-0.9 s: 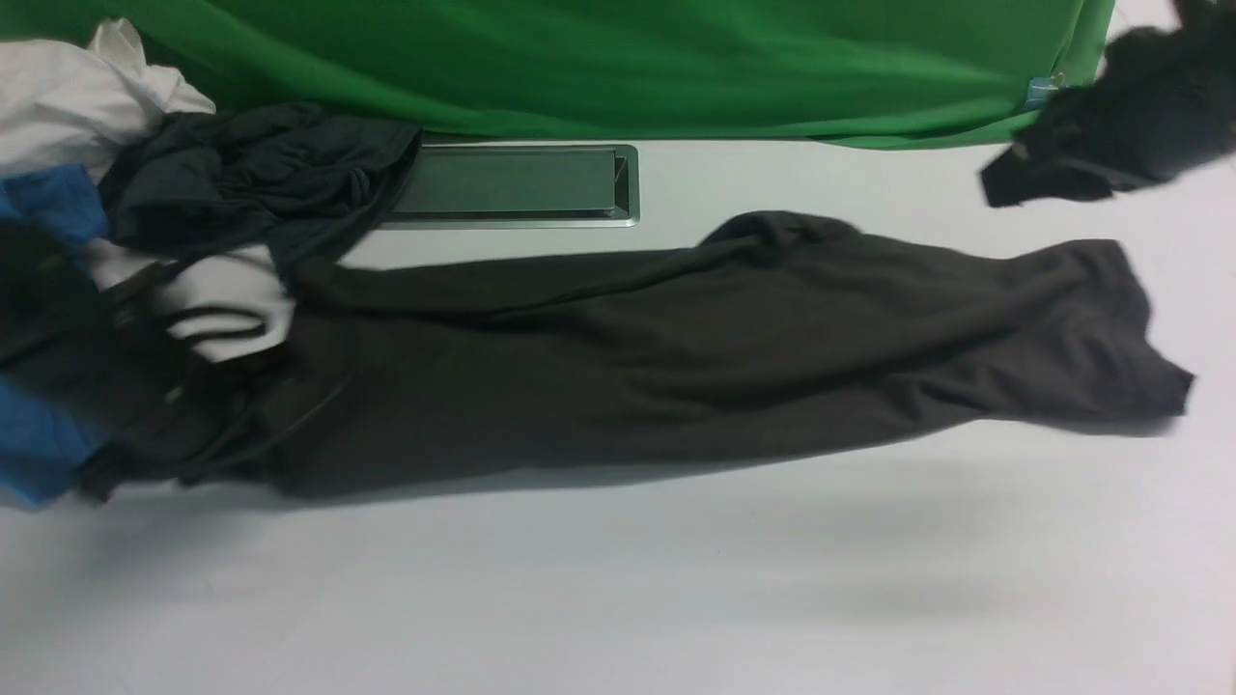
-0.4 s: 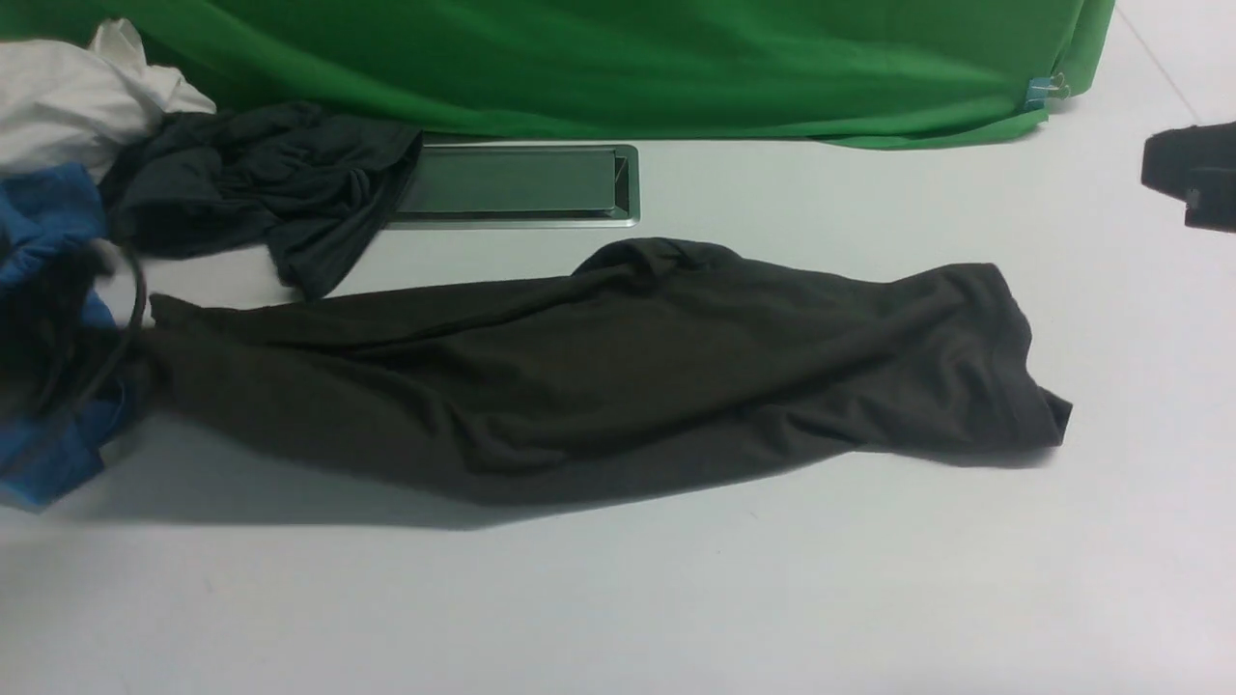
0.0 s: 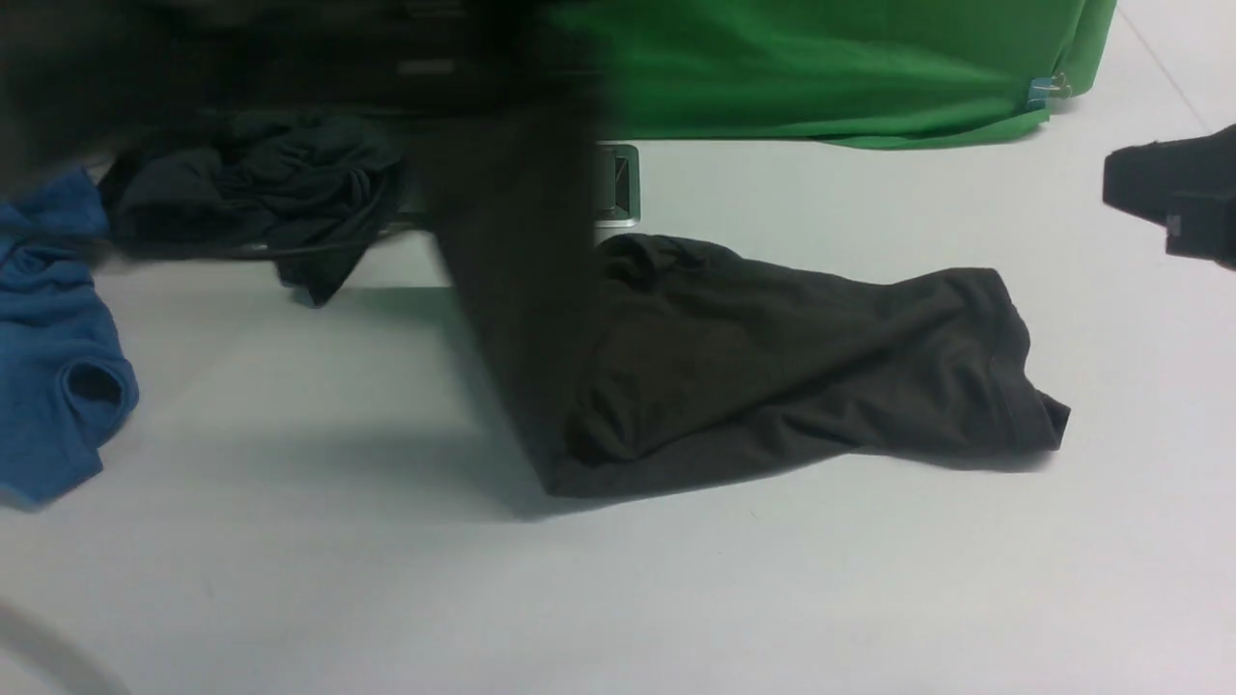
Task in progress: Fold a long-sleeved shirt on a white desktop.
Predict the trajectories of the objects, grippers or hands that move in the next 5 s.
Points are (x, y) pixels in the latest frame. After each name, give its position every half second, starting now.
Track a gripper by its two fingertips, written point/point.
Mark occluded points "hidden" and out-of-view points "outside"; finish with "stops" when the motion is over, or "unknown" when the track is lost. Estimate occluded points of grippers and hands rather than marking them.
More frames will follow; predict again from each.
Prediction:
dark gray long-sleeved shirt: (711, 340) (892, 392) stops
robot's left gripper: (595, 69)/(602, 65) (1112, 479)/(1134, 483) (1008, 311)/(1115, 354) outside (275, 202)/(278, 202) (142, 573)/(146, 575) (49, 595)/(53, 599) (0, 503)/(5, 504) (94, 603)/(97, 603) stops
robot's right gripper: (1115, 175)/(1121, 174) (1200, 138)/(1215, 132) (1203, 29)/outside outside outside outside outside outside outside outside outside

